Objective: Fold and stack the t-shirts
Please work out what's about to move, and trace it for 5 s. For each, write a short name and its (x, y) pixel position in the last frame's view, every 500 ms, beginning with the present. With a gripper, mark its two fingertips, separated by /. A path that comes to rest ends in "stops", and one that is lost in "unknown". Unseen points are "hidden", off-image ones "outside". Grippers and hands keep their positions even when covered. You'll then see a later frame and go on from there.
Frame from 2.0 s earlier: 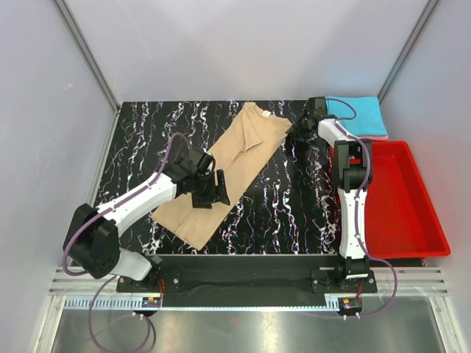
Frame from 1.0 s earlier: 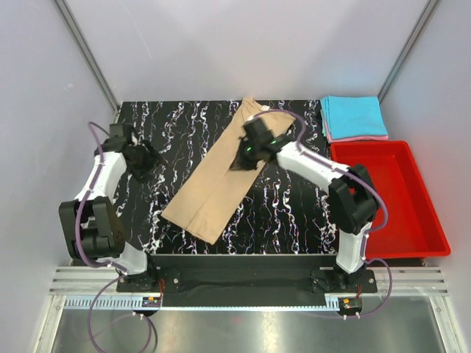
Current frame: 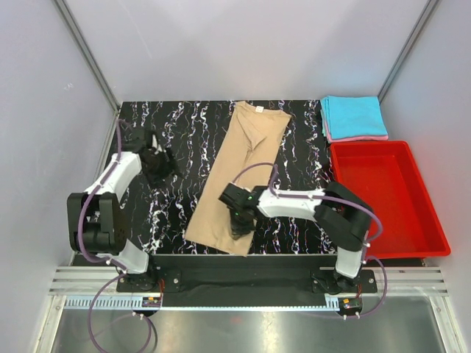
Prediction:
tan t-shirt: (238, 179) (246, 185) (246, 185) (246, 185) (246, 185) (247, 182) (249, 178) stops
robot's left gripper: (168, 186)/(184, 178) (190, 200)/(206, 194) (198, 216)/(214, 211) (198, 220)/(213, 217) (211, 211)/(227, 209) (220, 212)/(235, 211) (208, 210)/(225, 207) (199, 233)/(216, 231) (203, 241)/(216, 239) (209, 242)/(213, 241) (211, 242)/(211, 242)
robot's right gripper: (236, 237)/(236, 237) (263, 212)/(268, 212) (276, 142)/(284, 146) (288, 126)/(292, 129) (284, 118)/(287, 121) (282, 114)/(283, 114) (283, 108)/(288, 115) (289, 124)/(301, 133) (277, 223)/(291, 229) (272, 240)/(283, 246) (272, 247)/(277, 249)

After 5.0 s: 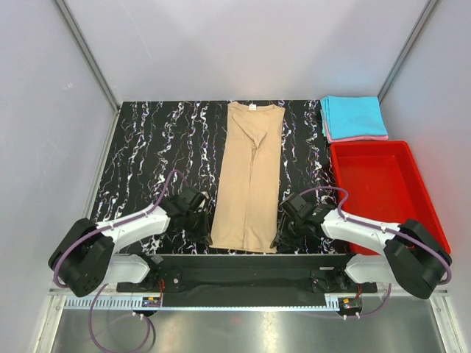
tan t-shirt: (249, 178) (252, 179) (254, 182) (254, 169) (252, 156) (252, 150) (254, 148) (255, 148) (255, 148) (254, 150) (252, 163)
robot's left gripper: (211, 242)/(211, 242) (216, 243)/(216, 243) (223, 242)/(223, 242) (227, 211)/(227, 211) (226, 161)/(226, 161) (224, 153)/(224, 153) (220, 148)/(228, 141) (212, 172)/(224, 167) (217, 187)/(228, 183) (225, 186)/(225, 186) (220, 205)/(220, 205)
robot's right gripper: (272, 247)/(278, 250) (281, 251)/(281, 251) (283, 245)/(283, 245) (280, 215)/(280, 215) (279, 170)/(279, 170) (280, 158)/(280, 158) (279, 143)/(287, 144) (280, 171)/(292, 174) (278, 187)/(289, 190) (280, 190)/(283, 191) (286, 208)/(286, 208)

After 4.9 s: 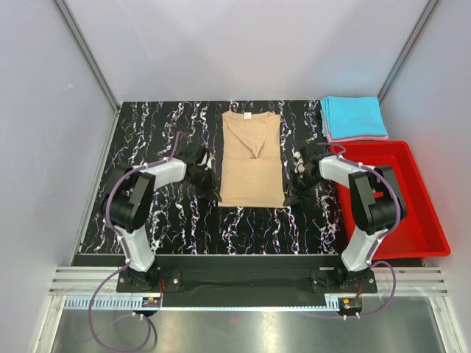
tan t-shirt: (252, 160) (251, 180) (249, 179) (246, 177) (245, 176) (245, 176) (245, 176) (245, 176) (245, 176) (246, 178) (247, 185)
robot's left gripper: (220, 200)/(220, 200) (214, 226)/(216, 226) (221, 202)/(226, 200) (227, 188)/(230, 187) (221, 184)/(229, 179) (202, 203)/(217, 197) (204, 223)/(216, 218) (207, 226)/(218, 221) (211, 228)/(219, 224) (216, 227)/(216, 227) (214, 229)/(214, 229)
robot's right gripper: (286, 204)/(286, 204) (289, 222)/(290, 223) (289, 216)/(295, 219) (289, 210)/(295, 212) (285, 216)/(293, 218) (277, 216)/(290, 224) (269, 217)/(280, 224) (271, 222)/(280, 228) (273, 225)/(277, 228) (276, 227)/(276, 227) (281, 231)/(281, 231)

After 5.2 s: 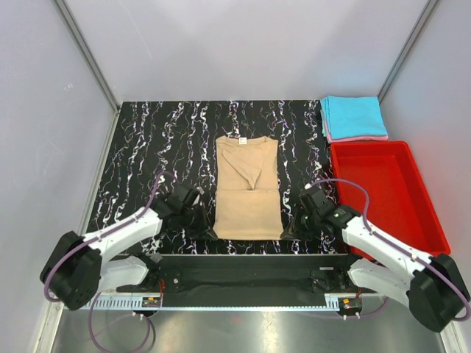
tan t-shirt: (248, 189) (249, 190) (249, 181) (249, 171) (247, 161) (246, 152) (246, 152) (246, 152) (245, 153) (243, 159) (242, 167)
robot's left gripper: (216, 237)/(216, 237) (216, 233)/(216, 233) (216, 204)/(216, 204) (221, 160)/(221, 160) (225, 135)/(225, 135) (228, 131)/(234, 125) (213, 133)/(222, 128) (210, 160)/(220, 156) (213, 163)/(217, 161) (213, 173)/(213, 173) (202, 178)/(212, 175)
robot's right gripper: (282, 237)/(282, 237) (286, 235)/(286, 235) (280, 213)/(280, 213) (281, 169)/(281, 169) (279, 144)/(279, 144) (274, 136)/(287, 139) (269, 148)/(282, 152) (261, 165)/(273, 170) (261, 174)/(268, 177) (267, 185)/(267, 185) (272, 184)/(279, 186)

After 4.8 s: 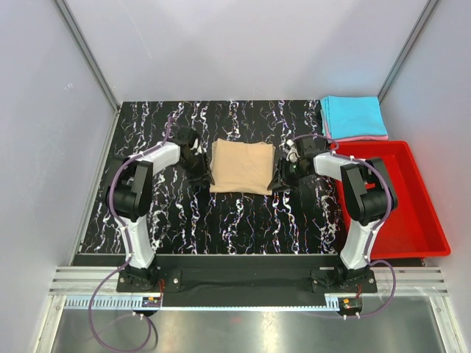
robot's left gripper: (206, 186)/(213, 183) (216, 149)/(223, 146) (225, 149)/(229, 146) (222, 142)/(227, 137) (207, 152)/(216, 147) (208, 164)/(215, 161) (215, 165)/(216, 164) (213, 165)/(214, 164) (208, 158)/(215, 154) (204, 159)/(212, 155) (222, 169)/(229, 165)
robot's right gripper: (269, 189)/(274, 191) (268, 156)/(273, 158) (269, 156)/(273, 157) (270, 149)/(278, 153) (268, 147)/(281, 154) (266, 146)/(279, 153) (265, 145)/(277, 151) (267, 146)/(274, 149) (264, 147)/(273, 152) (264, 145)/(276, 150) (263, 143)/(275, 148)

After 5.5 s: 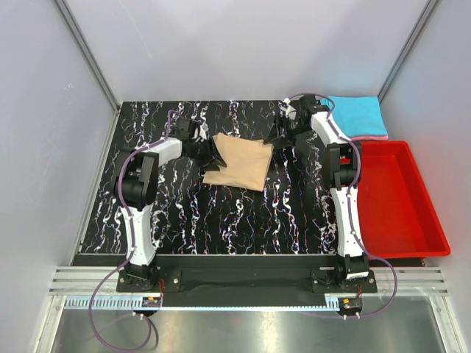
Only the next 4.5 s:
tan t-shirt: (238, 163) (238, 163) (238, 163) (238, 163) (238, 163) (240, 162) (249, 156) (262, 151) (277, 146) (302, 132)
robot's left gripper: (219, 169)/(226, 165) (225, 166)/(232, 163) (258, 176)/(264, 174) (256, 185)/(260, 183) (256, 185)/(260, 184) (256, 186)/(261, 184) (233, 155)/(240, 153) (221, 170)/(229, 166) (225, 168)/(233, 163) (233, 167)/(240, 163)
robot's right gripper: (264, 145)/(274, 149) (266, 149)/(272, 152) (265, 148)/(272, 153) (263, 145)/(273, 155) (265, 145)/(272, 151) (271, 150)/(271, 150) (281, 143)/(281, 143) (292, 131)/(292, 131) (308, 125)/(308, 125) (329, 108)/(329, 108)

